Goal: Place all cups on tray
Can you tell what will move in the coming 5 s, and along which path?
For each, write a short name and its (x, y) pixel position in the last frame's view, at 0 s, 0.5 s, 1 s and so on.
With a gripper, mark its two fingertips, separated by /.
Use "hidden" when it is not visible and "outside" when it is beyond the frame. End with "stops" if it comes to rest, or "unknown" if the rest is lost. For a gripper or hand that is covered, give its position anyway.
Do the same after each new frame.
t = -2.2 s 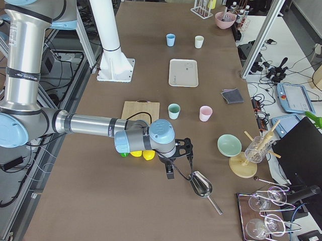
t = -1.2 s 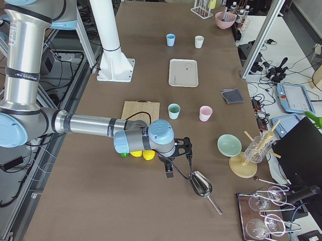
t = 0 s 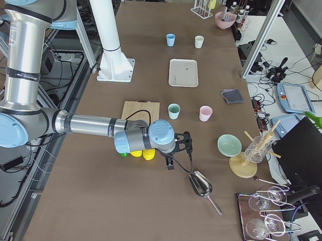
green cup: (174, 111) (174, 111) (174, 111) (174, 111) (174, 111) (174, 108) (175, 103) (175, 98) (176, 86) (177, 72) (177, 75)
robot's left gripper: outside outside outside outside outside outside outside/(178, 0) outside/(178, 1) (180, 8)/(180, 12) (179, 14)/(180, 18) (174, 23)/(175, 27)
robot's right gripper: (169, 143)/(172, 161) (172, 122)/(173, 138) (174, 106)/(175, 119) (172, 106)/(172, 117) (173, 110)/(174, 120) (174, 112)/(174, 120) (173, 115)/(173, 116) (174, 104)/(174, 104) (175, 82)/(175, 82) (175, 72)/(175, 72) (177, 70)/(176, 73)

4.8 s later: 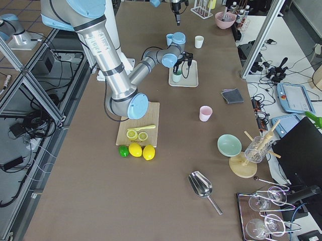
blue cup: (171, 40) (171, 40) (171, 40) (170, 40) (175, 44) (180, 49) (181, 55) (181, 58) (180, 59) (182, 60) hidden
pink cup: (205, 113) (205, 113) (205, 113) (205, 113) (205, 113) (205, 113) (205, 113) (205, 113) (205, 113) (203, 112) (199, 103)
robot's left gripper: (177, 19)/(178, 23) (171, 27)/(171, 32) (168, 30)/(168, 34) (169, 34)/(169, 35) (174, 37)/(174, 37) (181, 45)/(182, 45) (181, 51)/(181, 51) (179, 50)/(180, 52) (179, 45)/(180, 51) (183, 37)/(185, 42) (196, 23)/(197, 29)
robot's right gripper: (176, 72)/(176, 72) (180, 67)/(178, 74) (184, 67)/(181, 78) (185, 70)/(183, 81) (192, 80)/(191, 91) (204, 99)/(204, 110) (206, 108)/(207, 119) (205, 110)/(206, 121) (203, 112)/(203, 123) (202, 115)/(202, 119) (205, 100)/(205, 100)

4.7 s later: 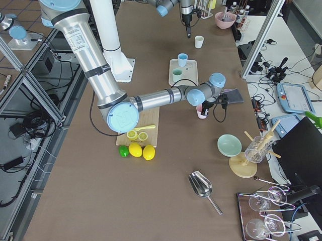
pink cup: (202, 111) (197, 99) (193, 87) (188, 74) stops
cream cup: (199, 42) hidden hidden hidden hidden hidden hidden (191, 58) (191, 60) stops
robot's left gripper: (187, 31)/(189, 37) (200, 24)/(200, 30) (202, 30)/(202, 35) (200, 32)/(200, 37) (199, 35)/(199, 38) (201, 36)/(201, 36) (196, 47)/(196, 47) (190, 54)/(190, 54) (191, 52)/(191, 55) (197, 35)/(197, 40) (195, 21)/(194, 26)
robot's right gripper: (202, 114)/(202, 114) (205, 90)/(205, 91) (193, 74)/(193, 74) (187, 73)/(187, 74) (188, 67)/(187, 74) (194, 64)/(192, 75) (197, 72)/(196, 83) (196, 75)/(195, 85) (197, 76)/(195, 87) (204, 83)/(204, 94) (214, 94)/(216, 107)

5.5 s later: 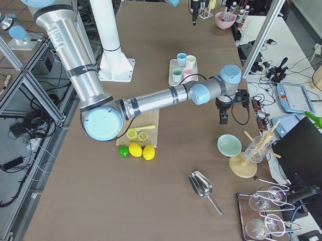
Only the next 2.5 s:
robot's left gripper: (196, 18)/(194, 23) (197, 3)/(194, 9) outside/(187, 2) outside outside outside
robot's right gripper: (219, 107)/(221, 121) (211, 137)/(213, 153) (204, 142)/(205, 159) (194, 147)/(194, 165) stops

